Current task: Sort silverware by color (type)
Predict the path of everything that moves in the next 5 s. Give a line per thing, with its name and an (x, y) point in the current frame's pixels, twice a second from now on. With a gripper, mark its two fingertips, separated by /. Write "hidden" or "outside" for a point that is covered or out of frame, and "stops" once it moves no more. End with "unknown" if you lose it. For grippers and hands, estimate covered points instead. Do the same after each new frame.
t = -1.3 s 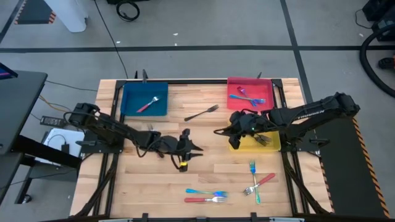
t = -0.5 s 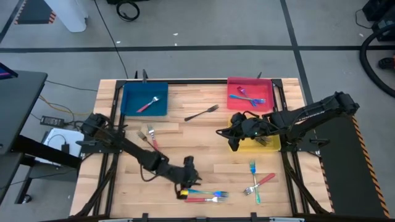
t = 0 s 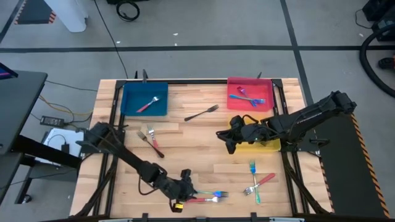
red-handled fork: (205, 200) (205, 200) (205, 200) (205, 200) (201, 197) (199, 185) hidden hidden (178, 131) stops
robot's left gripper: (197, 195)/(196, 199) (202, 201)/(201, 206) (207, 199)/(206, 204) (206, 197)/(206, 201) (206, 198)/(206, 200) (206, 188)/(205, 190) (198, 153)/(198, 153) (183, 134)/(183, 134) (170, 132)/(170, 132) (176, 126)/(174, 130) (181, 126)/(179, 129)
robot's right gripper: (218, 137)/(219, 135) (212, 143)/(214, 141) (213, 145)/(214, 143) (213, 146)/(214, 144) (213, 148)/(214, 146) (216, 148)/(217, 145) (220, 148)/(221, 146) (219, 147)/(221, 144) (211, 133)/(213, 130) (216, 117)/(217, 114) (226, 110)/(227, 107)

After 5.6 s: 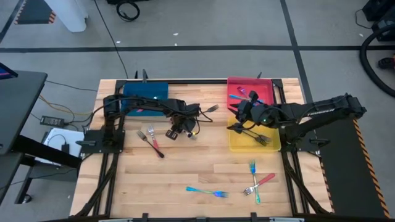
red-handled fork: (183, 129) (183, 125) (185, 114) (191, 105) (198, 95) (201, 91) (201, 91) (201, 91) (201, 92) (201, 92) (197, 91)
robot's left gripper: (182, 129)/(180, 132) (183, 125)/(182, 126) (184, 117)/(183, 118) (172, 94)/(172, 94) (173, 91)/(173, 91) (194, 83)/(194, 85) (199, 85)/(200, 88) (196, 89)/(196, 92) (195, 92)/(196, 94) (193, 94)/(194, 96) (192, 95)/(193, 96)
robot's right gripper: (228, 108)/(230, 105) (233, 103)/(235, 100) (244, 93)/(246, 90) (245, 90)/(248, 88) (247, 88)/(249, 85) (244, 91)/(246, 88) (244, 91)/(246, 88) (242, 95)/(244, 92) stops

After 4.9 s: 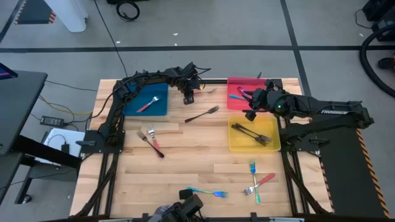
red-handled fork: (201, 93) (185, 84) (169, 76) (156, 93) (146, 101) (144, 98) stops
robot's left gripper: (193, 95)/(193, 95) (189, 90)/(189, 91) (160, 81)/(160, 82) (145, 97)/(146, 98) (139, 105)/(140, 106) (140, 102)/(142, 105) (149, 105)/(151, 109) (166, 115)/(167, 119) (182, 131)/(182, 135) (196, 150)/(196, 154) (208, 169)/(207, 174)
robot's right gripper: (242, 95)/(244, 92) (242, 96)/(244, 93) (241, 99)/(243, 96) (239, 101)/(240, 98) (237, 100)/(239, 97) (234, 104)/(236, 101) (232, 129)/(233, 126) (226, 145)/(227, 143) (217, 154)/(217, 151) (214, 148)/(214, 145) (217, 156)/(217, 153)

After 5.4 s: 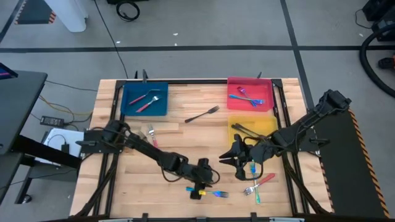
iridescent blue fork: (207, 192) (207, 192) (207, 192) (207, 190) (209, 166) (209, 143) (204, 122) (202, 102) (207, 91) (211, 91) (214, 95)
robot's left gripper: (213, 183)/(212, 188) (211, 189)/(210, 194) (210, 188)/(209, 193) (209, 185)/(209, 186) (212, 166)/(212, 166) (209, 147)/(209, 147) (201, 123)/(201, 123) (201, 102)/(201, 102) (208, 86)/(208, 87) (215, 89)/(215, 90) (215, 91)/(215, 91)
robot's right gripper: (219, 161)/(219, 158) (219, 170)/(219, 167) (220, 175)/(220, 172) (220, 175)/(220, 172) (224, 168)/(223, 164) (233, 141)/(233, 137) (237, 122)/(239, 119) (235, 106)/(236, 103) (227, 107)/(229, 104) (217, 105)/(219, 103) (225, 104)/(227, 103)

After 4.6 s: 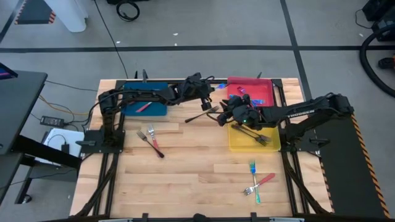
iridescent blue fork: (212, 91) (215, 96) (218, 98) (220, 101) (221, 101) (221, 101) (224, 100) (226, 97) (243, 92) (250, 94) (249, 95)
robot's left gripper: (214, 89)/(214, 89) (217, 94)/(217, 94) (219, 96)/(219, 97) (221, 99)/(221, 99) (222, 99)/(222, 100) (222, 101)/(222, 101) (222, 101)/(222, 102) (219, 101)/(220, 104) (208, 92)/(209, 96) (205, 101)/(206, 105) (201, 107)/(201, 111)
robot's right gripper: (220, 103)/(222, 101) (226, 104)/(228, 103) (224, 103)/(226, 102) (225, 101)/(226, 100) (224, 100)/(225, 100) (225, 98)/(226, 97) (224, 97)/(224, 97) (225, 95)/(225, 95) (241, 90)/(241, 89) (255, 88)/(255, 88) (257, 90)/(257, 90)

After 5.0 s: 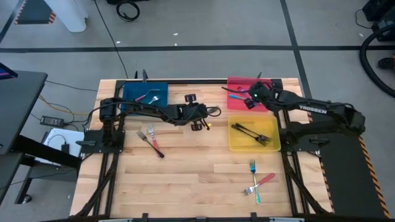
robot's right gripper: (257, 90)/(257, 90) (254, 93)/(255, 92) (253, 92)/(254, 91) (253, 94)/(254, 93) (250, 95)/(253, 92) (247, 90)/(251, 88) (244, 121)/(246, 118) (246, 139)/(247, 135) (245, 135)/(247, 130) (249, 147)/(249, 142) (256, 165)/(256, 161)

